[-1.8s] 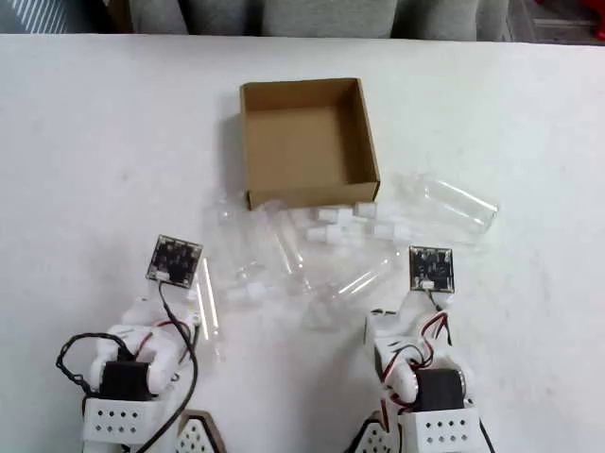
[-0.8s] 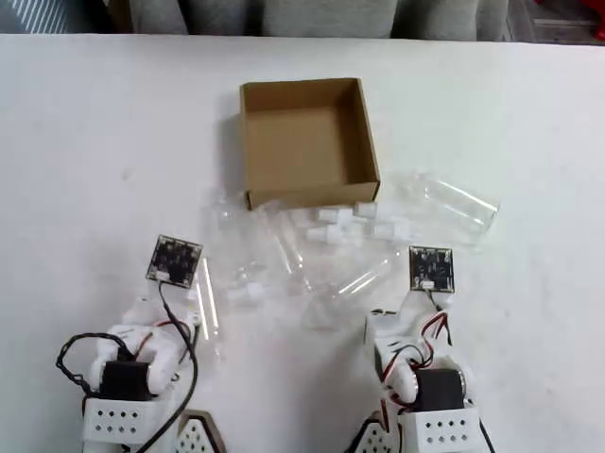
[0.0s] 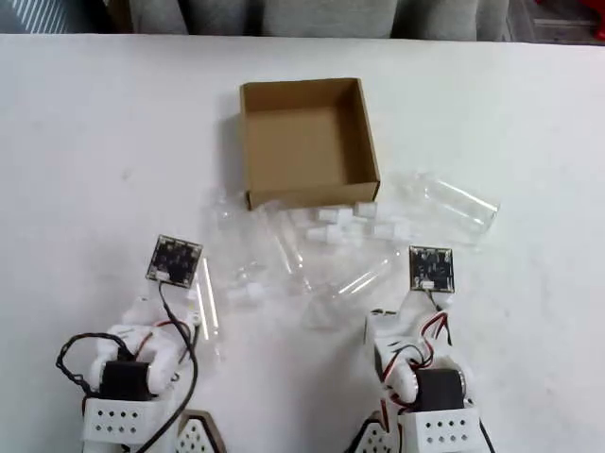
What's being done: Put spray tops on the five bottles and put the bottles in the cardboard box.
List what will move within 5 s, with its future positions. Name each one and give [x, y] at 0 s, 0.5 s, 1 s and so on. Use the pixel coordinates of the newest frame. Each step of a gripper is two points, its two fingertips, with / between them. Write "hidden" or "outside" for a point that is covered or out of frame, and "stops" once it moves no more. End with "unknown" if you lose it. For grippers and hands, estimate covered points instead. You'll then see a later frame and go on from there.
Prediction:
clear plastic bottle: [200, 303] [200, 303] [200, 303] [200, 303] [200, 303] [199, 304] [192, 303] [188, 298] [146, 278] [123, 260] [110, 246]
left gripper: [180, 294]/[187, 296] [181, 263]/[189, 265] [167, 263]/[177, 265] [173, 270]/[220, 275] [173, 277]/[234, 277] [171, 284]/[228, 285] [169, 284]/[224, 285] [168, 277]/[221, 276] [115, 258]/[160, 240] [86, 259]/[128, 229] [74, 260]/[109, 231]

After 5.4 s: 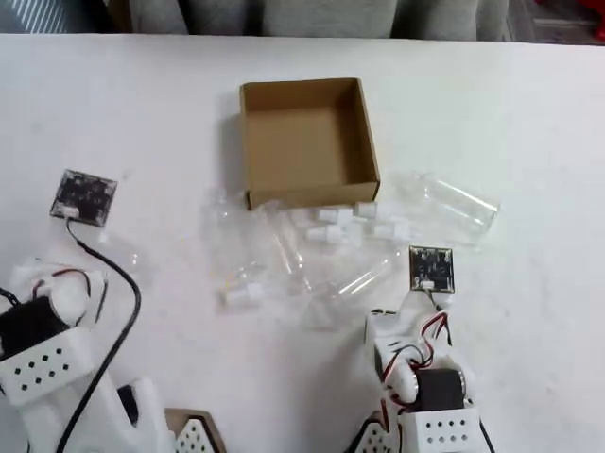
left gripper: [83, 243]/[102, 246] [129, 286]/[138, 297] [142, 283]/[150, 293] [144, 286]/[152, 296] [142, 280]/[151, 290] [148, 258]/[157, 268] [157, 230]/[168, 239] [153, 202]/[166, 214] [140, 209]/[164, 233] [128, 215]/[162, 252] [126, 215]/[164, 252]

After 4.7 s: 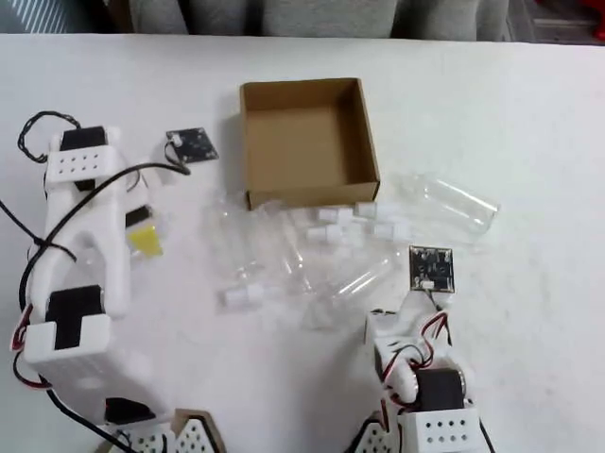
clear plastic bottle: [117, 245] [117, 245] [117, 246] [119, 247] [121, 249] [125, 250] [137, 257] [158, 277] [170, 276] stops
left gripper: [126, 215]/[162, 254] [126, 216]/[164, 252] [126, 218]/[165, 255] [126, 223]/[167, 262] [129, 225]/[171, 262] [133, 227]/[174, 258] [140, 234]/[187, 248] [147, 255]/[195, 254] [151, 246]/[219, 243] [154, 242]/[218, 251] [155, 239]/[217, 255]

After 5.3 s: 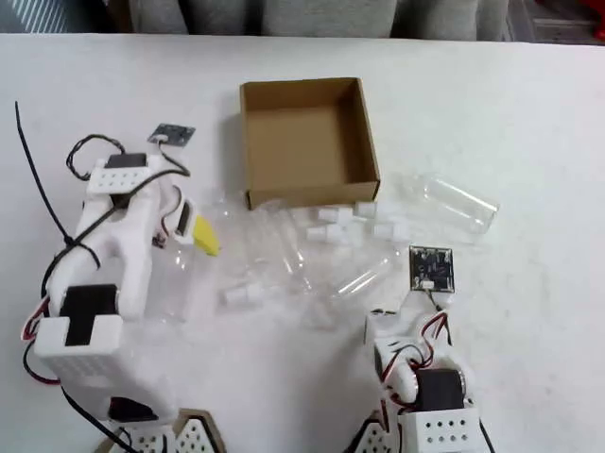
clear plastic bottle: [173, 275] [172, 278] [173, 278] [171, 277] [166, 271] [158, 261] [141, 254] stops
left gripper: [155, 238]/[216, 256] [157, 249]/[218, 268] [158, 252]/[212, 268] [156, 253]/[204, 264] [150, 248]/[200, 252] [141, 237]/[193, 238] [116, 230]/[167, 221] [111, 228]/[161, 216] stops
right gripper: [380, 310]/[390, 311] [380, 310]/[390, 311] [380, 310]/[390, 311] [383, 302]/[393, 303] [379, 287]/[393, 277] [344, 296]/[367, 257] [291, 346]/[301, 292] [266, 337]/[268, 289] [256, 320]/[255, 280] [253, 313]/[251, 281] [251, 309]/[248, 285]

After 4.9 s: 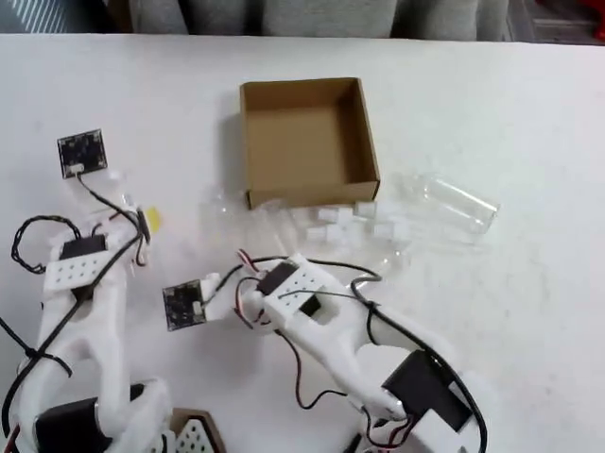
clear plastic bottle: [138, 254] [138, 254] [152, 252] [195, 216] [240, 213] [255, 243] [252, 242] [252, 243] [252, 243] [252, 243] [245, 237]
white spray top: hidden hidden [337, 179] [404, 145] [415, 93] [332, 109] [285, 113] [276, 121] [266, 152] [258, 189] [239, 190]
clear plastic bottle: [357, 288] [360, 290] [393, 319] [413, 332] [423, 340] hidden hidden hidden [433, 345] stops
clear plastic bottle: [285, 245] [285, 245] [298, 243] [298, 243] [298, 243] [298, 243] [298, 243] [298, 243] hidden hidden hidden
left gripper: [112, 231]/[161, 220] [112, 231]/[161, 221] [128, 226]/[178, 220] [178, 180]/[229, 182] [229, 183]/[284, 196] [248, 205]/[296, 225] [247, 206]/[294, 232] [245, 208]/[292, 234] [245, 208]/[290, 235] [245, 208]/[290, 236] [230, 205]/[280, 221]
right gripper: [251, 310]/[249, 285] [250, 305]/[248, 284] [325, 193]/[349, 187] [382, 142]/[421, 141] [389, 85]/[434, 90] [302, 107]/[353, 102] [257, 112]/[303, 106] [249, 121]/[292, 115] [243, 155]/[281, 147] [229, 182]/[307, 154] [233, 217]/[297, 193]

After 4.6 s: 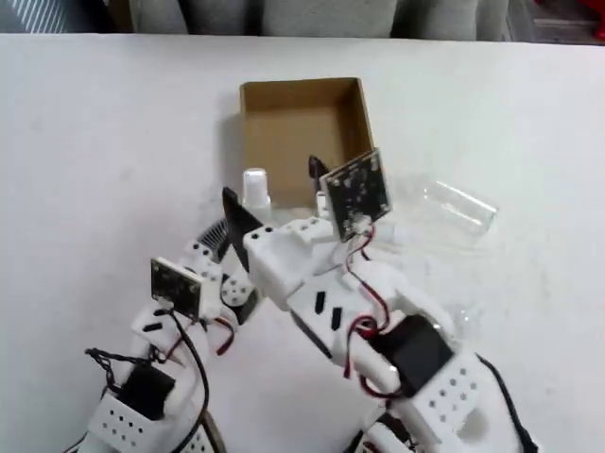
clear plastic bottle: [252, 243] [243, 235] [233, 227] [225, 220] [227, 221] [228, 222] [228, 222] [227, 226] [227, 230] stops
white spray top: [256, 196] [235, 188] [214, 180] [198, 174] [202, 175] [202, 177] [203, 179] [209, 181] [215, 184] stops
left gripper: [245, 209]/[290, 236] [227, 204]/[278, 218] [208, 198]/[266, 200] [194, 194]/[256, 185] [197, 194]/[258, 187] [198, 194]/[260, 189] [198, 196]/[261, 190] [201, 197]/[263, 195] [205, 199]/[265, 201] stops
right gripper: [226, 187]/[312, 156] [235, 224]/[293, 202] [243, 261]/[273, 249] [248, 288]/[255, 283] [240, 280]/[247, 273] [245, 271]/[251, 263] [255, 265]/[261, 259] [307, 236]/[313, 233] [364, 201]/[372, 199] [377, 189]/[390, 187] [374, 187]/[396, 182]

